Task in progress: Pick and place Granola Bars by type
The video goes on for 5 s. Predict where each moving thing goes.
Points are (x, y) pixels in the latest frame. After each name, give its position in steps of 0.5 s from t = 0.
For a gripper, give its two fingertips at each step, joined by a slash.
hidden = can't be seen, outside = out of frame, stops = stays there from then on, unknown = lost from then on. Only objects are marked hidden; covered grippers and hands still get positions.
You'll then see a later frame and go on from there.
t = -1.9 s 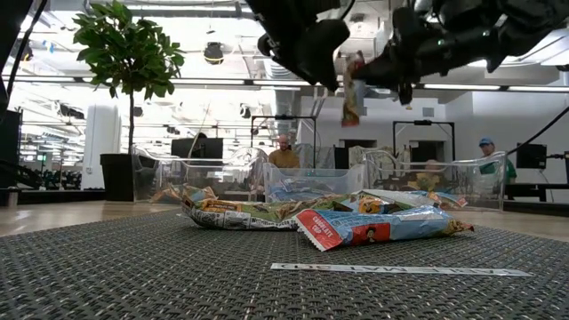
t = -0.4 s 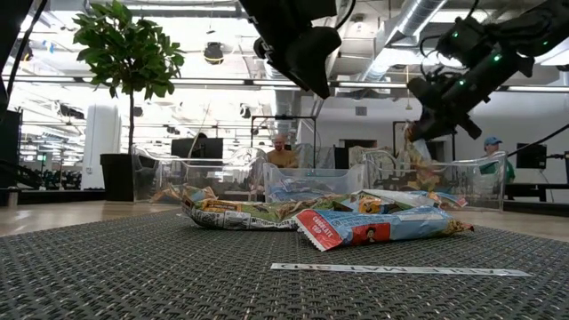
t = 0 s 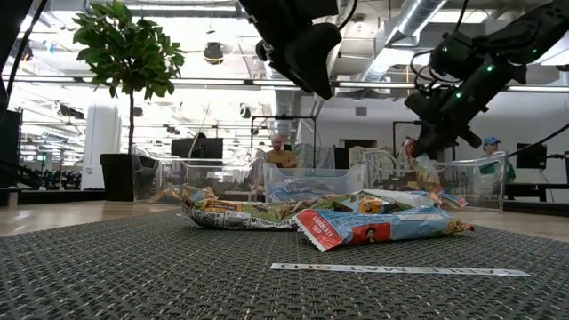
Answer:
blue and red granola bar: (423, 167) (424, 172) (430, 196) stops
robot's left gripper: (312, 92)/(328, 98) (312, 91)/(328, 98) (313, 92)/(329, 98) (314, 92)/(329, 98) (318, 95)/(333, 98) (342, 92)/(348, 84) (326, 88)/(321, 74) (272, 52)/(262, 23) (203, 49)/(173, 15) (168, 53)/(133, 22) (166, 57)/(130, 27)
robot's right gripper: (414, 155)/(416, 156) (414, 158)/(416, 159) (413, 158)/(418, 160) (404, 150)/(408, 152) (384, 114)/(385, 118) (411, 61)/(405, 69) (430, 61)/(420, 68) (444, 62)/(429, 69) (444, 61)/(426, 68) (452, 128)/(434, 133) (460, 170)/(418, 176)

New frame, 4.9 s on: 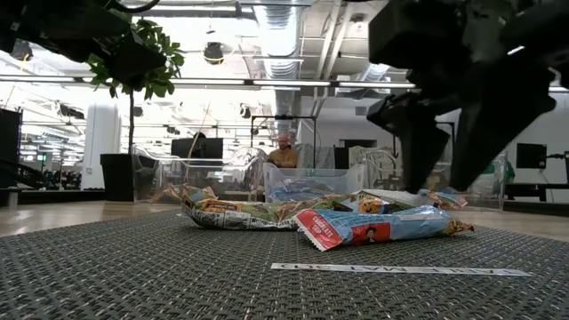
blue chocolate chip granola bar: (382, 228) (382, 228) (383, 224) (385, 219) (365, 119) (354, 14) (373, 3) (342, 21) (331, 62) (361, 102) (396, 136)
robot's left gripper: (166, 57)/(130, 27) (165, 57)/(130, 27) (166, 57)/(131, 25) (166, 57)/(131, 26) (166, 57)/(131, 26) (166, 58)/(131, 26) (166, 58)/(131, 26) (166, 58)/(132, 27) (165, 61)/(131, 30) (164, 64)/(130, 33) (162, 69)/(128, 40)
robot's right gripper: (467, 169)/(426, 176) (455, 170)/(416, 176) (463, 214)/(426, 213) (448, 211)/(435, 211) (415, 148)/(403, 151) (382, 13)/(373, 21) outside (354, 13)/(350, 19) (341, 69)/(342, 72) (360, 97)/(363, 98) (398, 122)/(402, 124)

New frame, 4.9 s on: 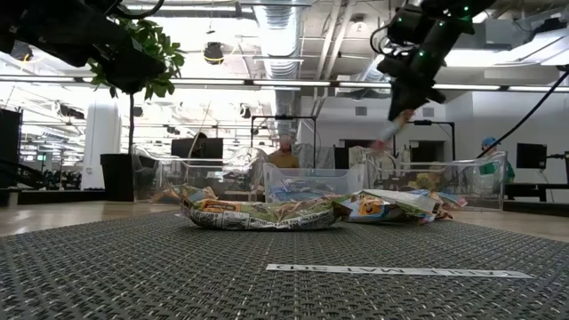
blue chocolate chip granola bar: (392, 131) (411, 155) (430, 180) (445, 199) stops
robot's left gripper: (164, 65)/(129, 35) (162, 70)/(127, 42) (166, 73)/(136, 47) (166, 74)/(138, 47) (169, 76)/(145, 50) (169, 76)/(145, 50) (170, 77)/(148, 50) (171, 79)/(151, 52) (171, 81)/(154, 52) (172, 82)/(155, 56) (177, 88)/(164, 67)
robot's right gripper: (392, 119)/(395, 121) (401, 123)/(405, 125) (386, 105)/(386, 108) (404, 47)/(400, 52) outside (457, 20)/(449, 26) (463, 35)/(455, 40) (469, 79)/(462, 84) (475, 84)/(467, 89) stops

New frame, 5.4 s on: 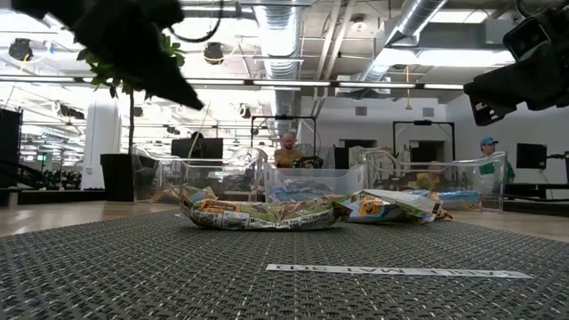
green granola bar: (265, 213) (265, 213) (265, 213) (265, 213) (265, 213) (266, 212) (293, 188) (336, 128) (346, 61) (339, 56) (303, 80)
robot's left gripper: (203, 106)/(195, 97) (247, 108)/(224, 98) (260, 177)/(247, 176) (249, 197)/(241, 202) (249, 217)/(239, 226) (242, 222)/(237, 225) (261, 215)/(259, 217) (334, 111)/(336, 108) (341, 37)/(344, 33) (332, 67)/(335, 65) (305, 90)/(309, 91)

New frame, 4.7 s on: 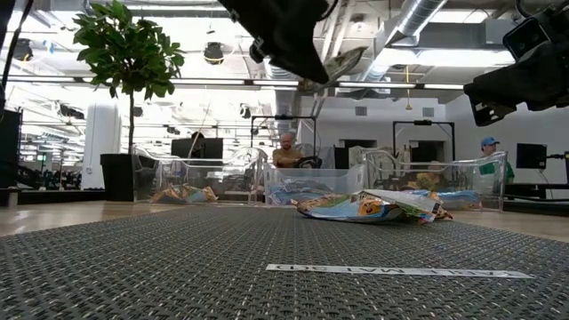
green granola bar: (331, 71) (285, 85) (240, 101) (204, 117) (191, 125) (190, 136) (188, 147) (186, 169) (184, 184) stops
robot's left gripper: (323, 79)/(327, 79) (286, 95)/(289, 96) (236, 105)/(239, 106) (197, 120)/(201, 122) (187, 126)/(191, 128) (188, 136)/(192, 138) (183, 150)/(187, 152) (182, 148)/(187, 150) (179, 147)/(189, 151) (188, 144)/(197, 149) (245, 117)/(250, 118)

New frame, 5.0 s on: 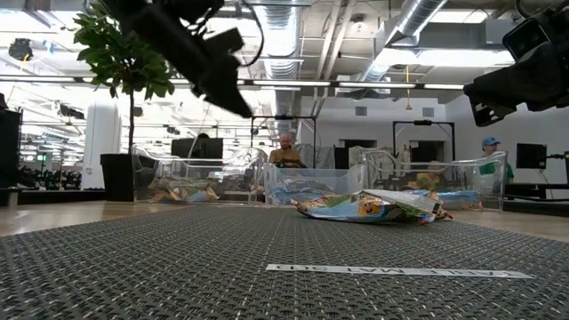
blue and orange granola bar: (354, 207) (354, 207) (354, 207) (354, 207) (354, 207) (354, 207) (354, 207) (355, 207) (360, 207) (366, 208) (391, 175)
robot's left gripper: (245, 117)/(250, 118) (266, 86)/(264, 83) (251, 65)/(238, 61) (288, 87)/(279, 88) (313, 145)/(301, 153) (330, 185)/(316, 197) (336, 201)/(322, 214) (337, 209)/(325, 222) (332, 214)/(327, 220) (333, 215)/(328, 220) (365, 186)/(362, 191)

